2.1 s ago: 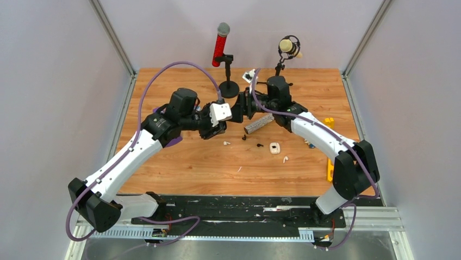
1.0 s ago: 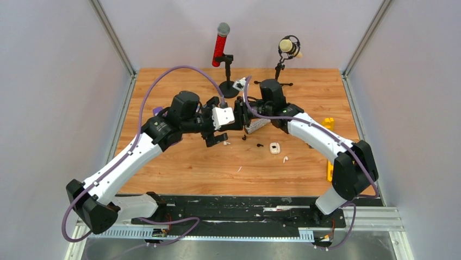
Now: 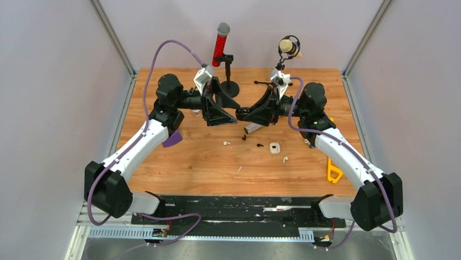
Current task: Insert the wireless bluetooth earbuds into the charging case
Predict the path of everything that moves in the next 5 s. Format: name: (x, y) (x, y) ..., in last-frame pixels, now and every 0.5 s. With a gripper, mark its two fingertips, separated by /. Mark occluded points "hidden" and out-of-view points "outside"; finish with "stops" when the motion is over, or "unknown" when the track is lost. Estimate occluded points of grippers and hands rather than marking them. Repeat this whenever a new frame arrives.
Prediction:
black charging case: (243, 113) (243, 113) (242, 117) (242, 122) (242, 128) (240, 133) (239, 138) (240, 134) (236, 127) (232, 124) (233, 119)
robot's left gripper: (240, 107)/(237, 120) (241, 113)/(240, 124) (242, 117)/(242, 121) (243, 120)/(242, 124) (239, 131)/(239, 135) (238, 138)/(238, 142) (237, 139)/(237, 143) (234, 124)/(235, 143) (236, 120)/(234, 138) stops
robot's right gripper: (243, 117)/(244, 113) (243, 116)/(243, 112) (242, 118)/(241, 114) (241, 122)/(241, 111) (246, 125)/(245, 107) (244, 140)/(243, 127) (241, 141)/(241, 137) (243, 140)/(242, 135) (239, 129)/(239, 124) (235, 126)/(235, 121) (235, 122)/(235, 118)

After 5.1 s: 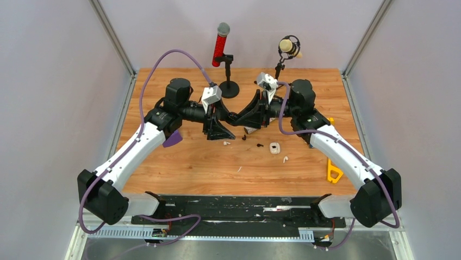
black charging case: (233, 119) (233, 121) (233, 122) (234, 124) (234, 126) (234, 129) (234, 131) stops
robot's left gripper: (237, 123)/(236, 137) (237, 125)/(237, 133) (237, 126)/(237, 130) (237, 127)/(237, 131) (235, 132)/(235, 136) (235, 133)/(234, 138) (235, 137)/(234, 141) stops
robot's right gripper: (235, 121)/(235, 117) (235, 124)/(235, 120) (235, 125)/(235, 121) (236, 130)/(235, 121) (235, 127)/(234, 117) (235, 126)/(235, 115) (237, 117)/(242, 104) (237, 131)/(238, 117) (235, 127)/(238, 113) (235, 131)/(238, 113) (256, 125)/(259, 102)

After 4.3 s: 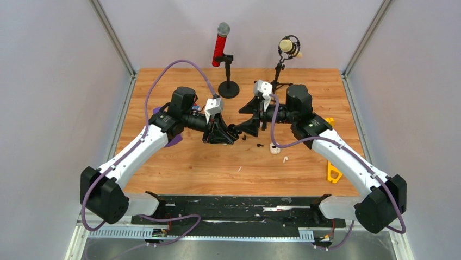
robot's right gripper: (235, 127)/(238, 111) (242, 132)/(243, 109) (262, 135)/(265, 115) (255, 149)/(258, 136) (257, 152)/(261, 140) (257, 150)/(259, 142) (257, 150)/(258, 145) (257, 148)/(258, 145) (256, 122)/(257, 119) (258, 98)/(260, 96) (240, 127)/(240, 124)

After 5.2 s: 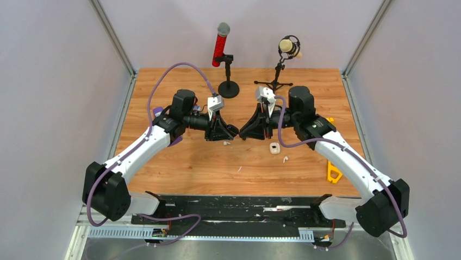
black charging case: (232, 131) (231, 134) (230, 136) (229, 135) (228, 133) (231, 134) (234, 136) (235, 137) (236, 139) (240, 143) (241, 147)
robot's left gripper: (233, 134)/(234, 138) (232, 139)/(232, 142) (232, 141)/(231, 145) (232, 139)/(232, 143) (230, 137)/(230, 141) (233, 143)/(233, 147) (234, 139)/(234, 143) (236, 143)/(236, 146) (237, 146)/(237, 148) (240, 148)/(239, 150) (242, 153)/(242, 155)
robot's right gripper: (239, 134)/(239, 131) (235, 137)/(234, 134) (233, 138)/(233, 136) (231, 141)/(231, 139) (232, 137)/(232, 135) (239, 124)/(240, 122) (241, 130)/(241, 127) (237, 140)/(237, 139) (241, 136)/(241, 134) (244, 135)/(244, 133) (242, 140)/(242, 138)

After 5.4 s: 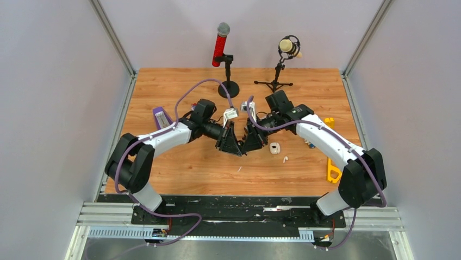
black earbud: hidden hidden hidden hidden hidden (245, 128) (243, 121) (239, 113) (235, 106) stops
robot's right gripper: (242, 150)/(243, 148) (244, 150)/(245, 149) (247, 145)/(248, 144) (248, 140)/(249, 138) (248, 131)/(249, 129) (245, 124)/(246, 122) (246, 120)/(247, 119) (252, 106)/(253, 105) (235, 101)/(235, 98) (231, 102)/(232, 100) (235, 105)/(235, 103)

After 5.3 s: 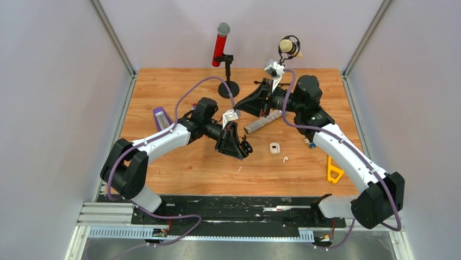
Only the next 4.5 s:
black charging case: (246, 147) (246, 147) (245, 146) (243, 142) (241, 138) (240, 133) (240, 132) (240, 132) (238, 130) (236, 128)
black earbud: (235, 111) (235, 111) (237, 110) (246, 110) (243, 121) (239, 130) (236, 129) (236, 128) stops
robot's left gripper: (244, 155)/(243, 158) (244, 155)/(243, 158) (244, 155)/(243, 158) (241, 150)/(240, 153) (240, 146)/(238, 148) (240, 141)/(238, 143) (240, 139)/(238, 141) (239, 139)/(238, 142) (239, 136)/(237, 139) (239, 135)/(237, 138)
robot's right gripper: (235, 106)/(236, 104) (236, 107)/(237, 104) (238, 101)/(239, 99) (249, 109)/(249, 106) (246, 123)/(246, 122) (240, 127)/(240, 125) (238, 127)/(238, 125) (237, 124)/(237, 122) stops

